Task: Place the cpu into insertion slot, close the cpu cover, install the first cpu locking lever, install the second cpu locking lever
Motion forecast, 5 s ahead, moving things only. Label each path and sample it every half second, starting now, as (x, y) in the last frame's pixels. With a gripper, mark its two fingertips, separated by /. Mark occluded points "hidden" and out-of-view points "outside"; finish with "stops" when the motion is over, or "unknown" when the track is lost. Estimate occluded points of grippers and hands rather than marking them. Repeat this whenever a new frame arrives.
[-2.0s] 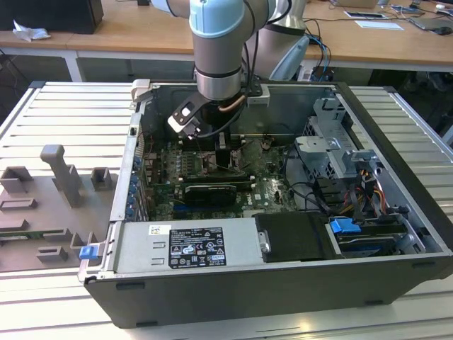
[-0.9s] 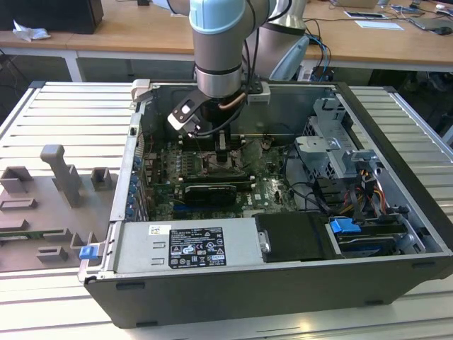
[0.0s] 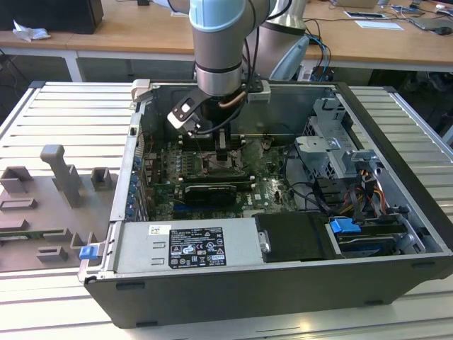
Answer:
gripper: (223, 161)/(223, 160) (223, 160)/(223, 160) (223, 159)/(223, 159) (225, 158)/(225, 158) (227, 156)/(227, 156) (228, 156)/(228, 156) (229, 149)/(229, 149) (234, 147)/(234, 147) (243, 146)/(243, 146) (253, 145)/(253, 145) (260, 145)/(260, 145)

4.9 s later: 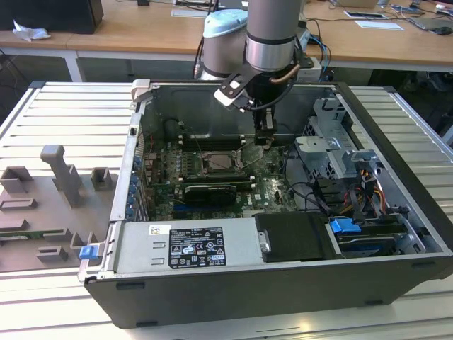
metal CPU cover: (248, 155) (248, 155) (248, 155) (248, 155) (248, 155) (247, 153) (246, 153) (245, 152) (242, 152) (239, 152) (236, 152)
gripper: (259, 145)/(259, 145) (263, 146)/(263, 145) (267, 146)/(267, 146) (270, 147)/(270, 146) (270, 148)/(269, 148) (265, 148)/(264, 148) (262, 149)/(262, 148) (261, 149)/(261, 148) (258, 149)/(258, 148) (254, 149)/(254, 149) (249, 149)/(249, 149)

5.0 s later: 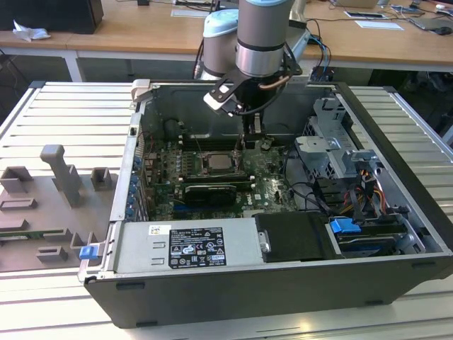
metal CPU cover: (236, 152) (233, 155) (229, 157) (225, 160) (221, 162) stops
gripper: (249, 149)/(249, 149) (242, 149)/(242, 149) (232, 150)/(232, 150) (226, 154)/(226, 154) (224, 154)/(224, 154) (223, 154)/(223, 154) (222, 154)/(222, 154) (222, 154)/(222, 154) (223, 145)/(223, 145) (223, 139)/(223, 139) (223, 139)/(223, 139)

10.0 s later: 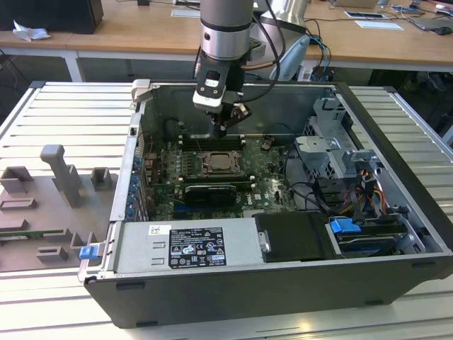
gripper: (220, 138)/(220, 138) (220, 138)/(220, 138) (220, 138)/(219, 138) (219, 138)/(219, 138) (219, 138)/(218, 138) (218, 138)/(218, 138) (218, 138)/(218, 138) (217, 139)/(217, 139) (217, 139)/(216, 139) (211, 139)/(210, 139) (207, 140)/(207, 140)

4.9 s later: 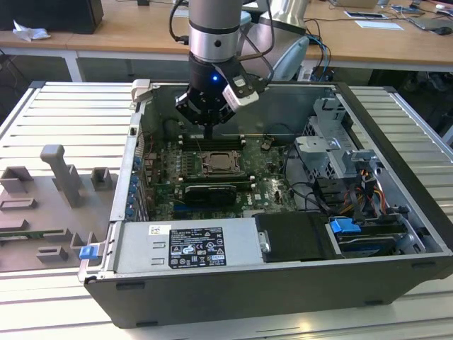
metal CPU locking lever: (200, 149) (200, 149) (200, 149) (200, 149) (204, 148) (209, 147) (214, 147) stops
gripper: (208, 140)/(208, 140) (199, 141)/(199, 141) (191, 141)/(191, 141) (188, 139)/(188, 139) (189, 137)/(189, 137) (195, 137)/(194, 137) (204, 137)/(203, 137) (210, 138)/(210, 138) (211, 135)/(210, 135) (211, 136)/(211, 136) (213, 140)/(213, 140)

